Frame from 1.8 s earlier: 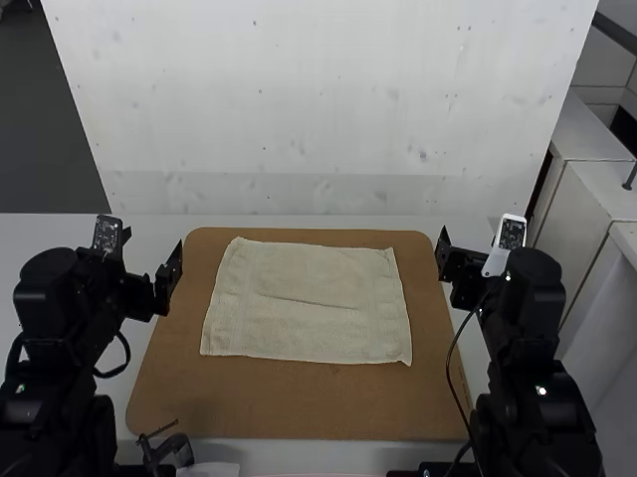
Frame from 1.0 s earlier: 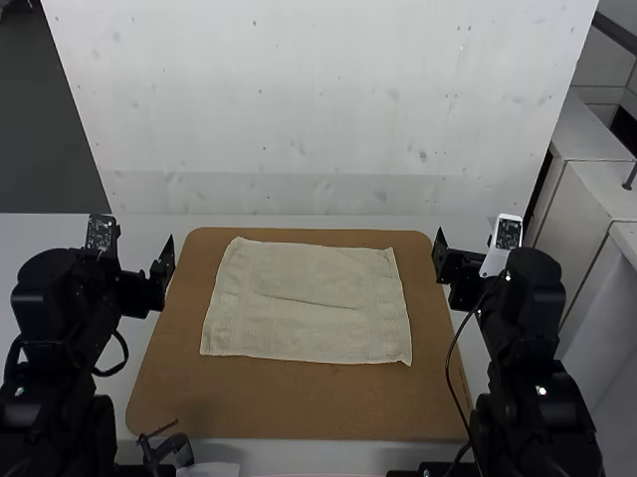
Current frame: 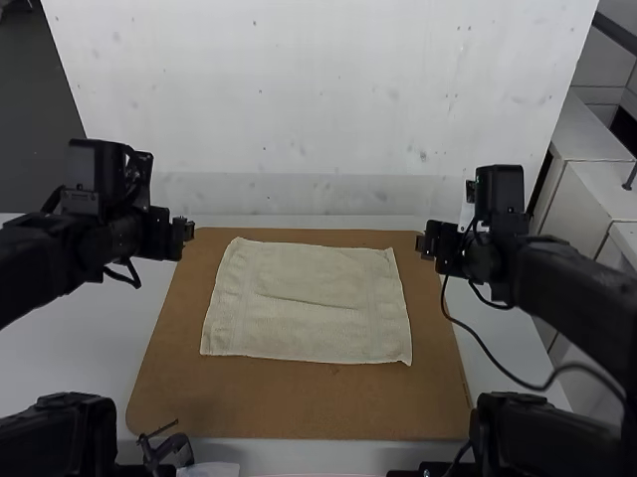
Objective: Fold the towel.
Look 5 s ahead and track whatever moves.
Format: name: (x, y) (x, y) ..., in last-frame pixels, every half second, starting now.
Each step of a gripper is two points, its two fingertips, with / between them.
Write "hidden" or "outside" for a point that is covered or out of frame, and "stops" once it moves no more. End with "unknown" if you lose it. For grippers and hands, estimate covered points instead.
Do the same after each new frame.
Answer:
beige towel: (308, 301) (308, 301) (308, 301) (308, 300) (308, 300) (308, 300) (308, 300) (310, 288) (314, 262) (313, 241) (314, 250)
left gripper: (193, 226)/(193, 226) (199, 231)/(199, 232) (204, 235)/(204, 237) (208, 243)/(203, 237) (225, 249)/(224, 237) (238, 251)/(240, 240) (237, 252)/(239, 247) (236, 236)/(237, 233) (233, 199)/(234, 196) (232, 174)/(233, 171) (234, 197)/(235, 194)
right gripper: (417, 245)/(419, 240) (394, 257)/(397, 244) (376, 267)/(379, 249) (381, 262)/(381, 255) (382, 260)/(382, 256) (382, 260)/(382, 256) (383, 261)/(383, 257) (384, 245)/(384, 241) (386, 214)/(386, 211) (386, 193)/(386, 190) (386, 212)/(386, 209)

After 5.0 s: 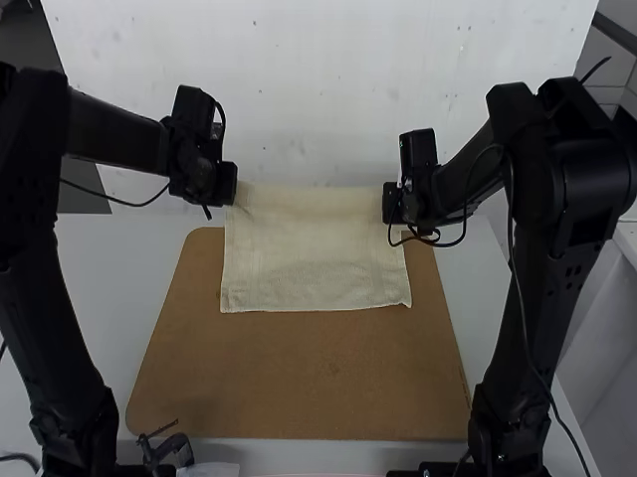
beige towel: (314, 250) (312, 266) (312, 276) (312, 282) (312, 284) (312, 284) (313, 276) (316, 286) (318, 289) stops
left gripper: (234, 197)/(235, 194) (225, 238)/(226, 235) (221, 260)/(222, 257) (220, 269)/(221, 267) (224, 270)/(225, 267) (230, 264)/(231, 261) (230, 257)/(231, 254) (232, 270)/(236, 261) (230, 258)/(233, 247) (226, 237)/(228, 228) (222, 216)/(222, 208)
right gripper: (386, 212)/(386, 209) (390, 239)/(390, 236) (395, 256)/(395, 253) (401, 266)/(401, 263) (403, 273)/(403, 270) (402, 278)/(402, 275) (400, 259)/(400, 256) (397, 268)/(393, 259) (398, 274)/(394, 265) (400, 278)/(398, 271) (403, 282)/(401, 277)

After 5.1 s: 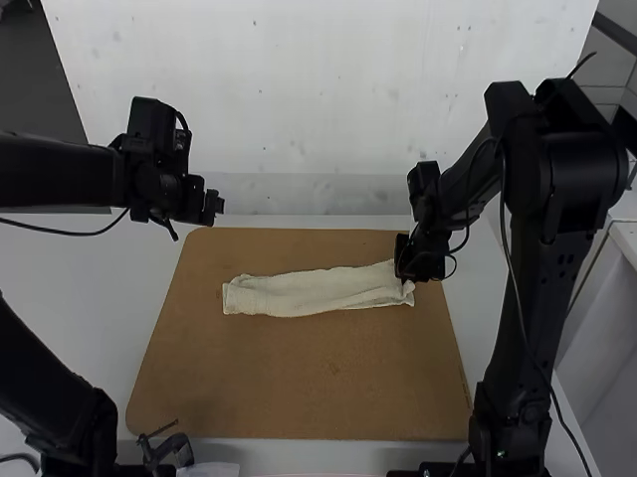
beige towel: (321, 289) (352, 287) (383, 285) (413, 283) (388, 281) (368, 278) (365, 279) (365, 280) (363, 280) stops
right gripper: (403, 283)/(402, 278) (433, 278)/(432, 273) (463, 273)/(462, 268) (493, 267)/(492, 263) (391, 257)/(391, 253) (337, 262)/(337, 258) (322, 260)/(313, 255) (327, 272)/(323, 267) (325, 275)/(323, 270) (317, 270)/(315, 265) (379, 230)/(379, 224)

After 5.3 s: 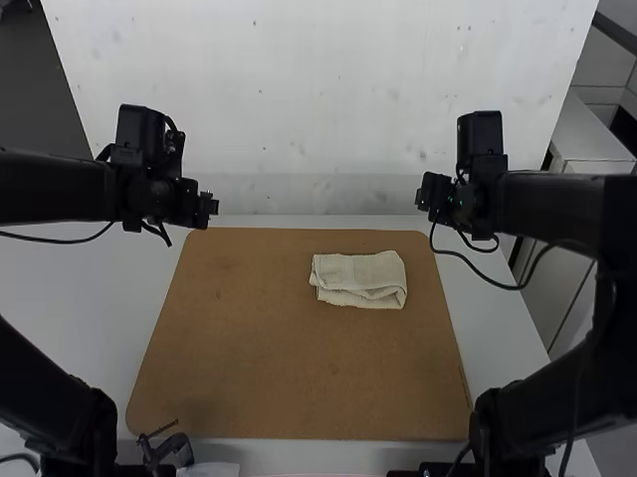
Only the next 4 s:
left gripper: (217, 210)/(216, 204) (208, 194)/(207, 191) (199, 178)/(199, 178) (154, 161)/(154, 161) (101, 144)/(101, 144) (154, 207)/(154, 207) (179, 242)/(179, 242) stops
right gripper: (417, 206)/(418, 199) (432, 206)/(432, 202) (446, 206)/(446, 205) (448, 211)/(448, 211) (446, 218)/(446, 218) (445, 218)/(445, 218) (442, 222)/(442, 222) (439, 227)/(439, 227) (439, 227)/(439, 227)

